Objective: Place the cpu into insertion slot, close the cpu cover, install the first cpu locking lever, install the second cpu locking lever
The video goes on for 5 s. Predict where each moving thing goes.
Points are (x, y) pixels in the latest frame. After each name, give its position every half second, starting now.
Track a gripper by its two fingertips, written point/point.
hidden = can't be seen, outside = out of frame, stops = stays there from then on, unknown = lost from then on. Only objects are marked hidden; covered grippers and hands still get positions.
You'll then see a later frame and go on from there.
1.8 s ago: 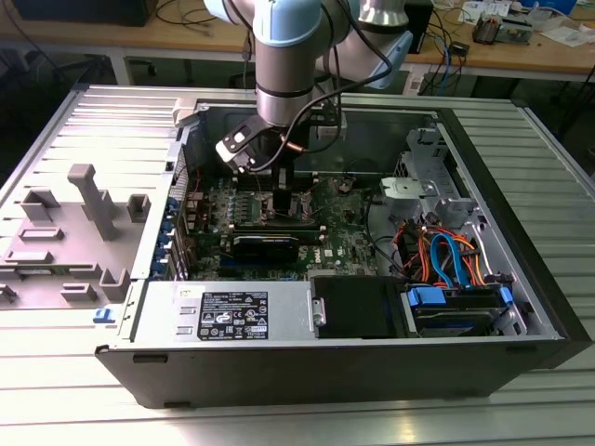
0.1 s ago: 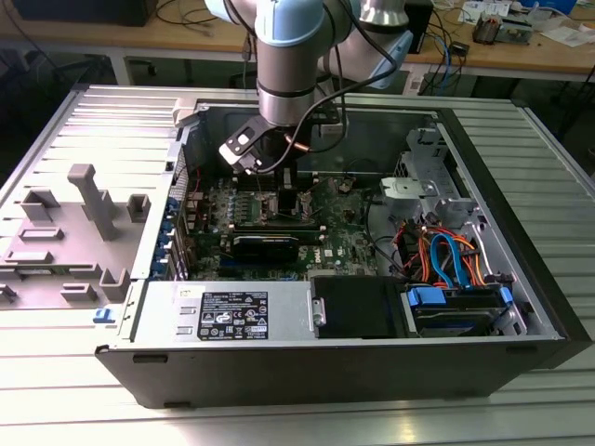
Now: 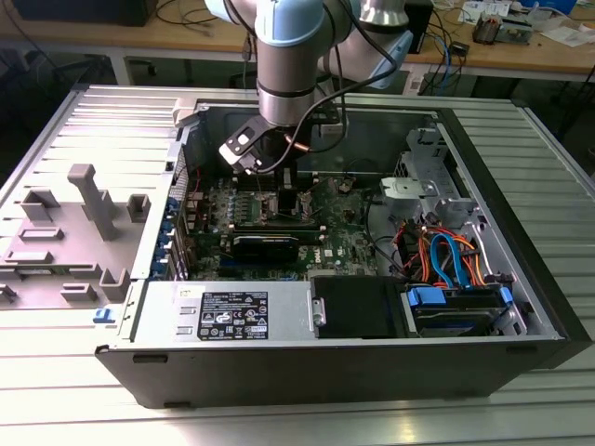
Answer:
gripper: (285, 216)/(283, 198) (285, 216)/(283, 198) (284, 216)/(283, 199) (285, 216)/(284, 199) (285, 216)/(284, 199) (286, 217)/(284, 199) (286, 218)/(284, 195) (286, 214)/(284, 191) (286, 209)/(285, 191) (285, 204)/(285, 198) (285, 201)/(285, 201)

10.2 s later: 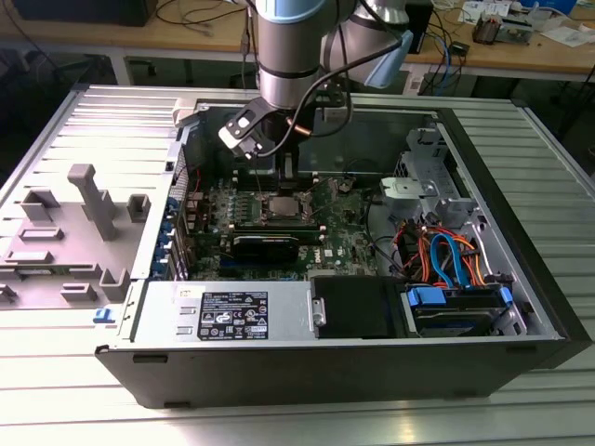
gripper: (286, 194)/(286, 194) (286, 189)/(286, 189) (287, 188)/(287, 188) (291, 188)/(291, 188) (292, 188)/(292, 188) (295, 186)/(295, 185) (301, 186)/(301, 185) (302, 184)/(302, 184) (302, 183)/(302, 183) (309, 183)/(309, 183) (320, 183)/(320, 183)

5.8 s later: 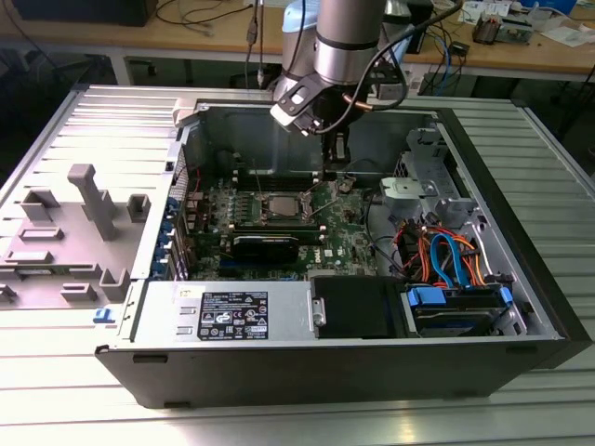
gripper: (329, 179)/(329, 178) (339, 179)/(339, 179) (348, 181)/(348, 180) (348, 186)/(347, 186) (347, 189)/(347, 189) (346, 189)/(346, 189) (343, 189)/(343, 189) (340, 189)/(340, 189) (335, 189)/(335, 189) stops

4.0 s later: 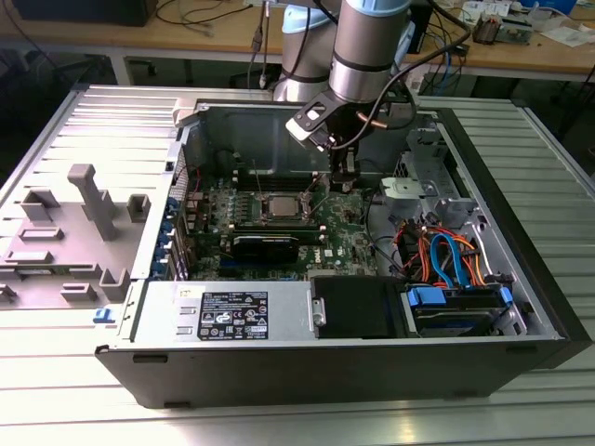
metal CPU socket cover: (317, 194) (317, 194) (317, 194) (316, 193) (314, 193) (312, 192) (310, 192) (308, 192) (307, 192) (305, 191) (293, 199)
gripper: (335, 189)/(335, 189) (335, 189)/(335, 189) (334, 189)/(334, 189) (333, 189)/(333, 189) (329, 189)/(329, 189) (327, 189)/(327, 189) (324, 189)/(324, 189) (322, 189)/(322, 189) (319, 189)/(319, 189) (315, 189)/(315, 189) (314, 189)/(314, 189)

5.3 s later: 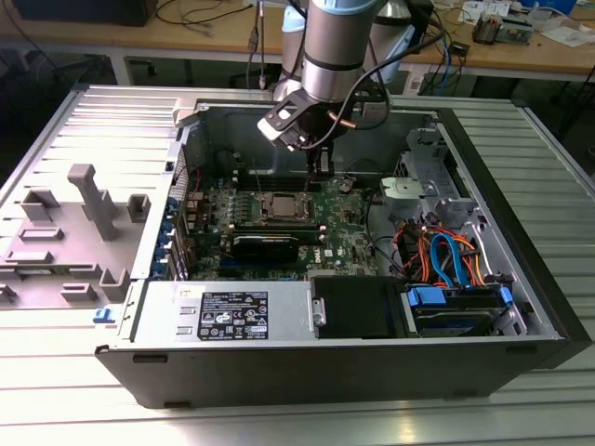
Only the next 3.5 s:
gripper: (313, 189)/(313, 189) (309, 190)/(309, 189) (304, 190)/(304, 190) (300, 191)/(300, 191) (297, 191)/(296, 191) (296, 191)/(296, 191) (290, 192)/(290, 192) (284, 194)/(284, 193)

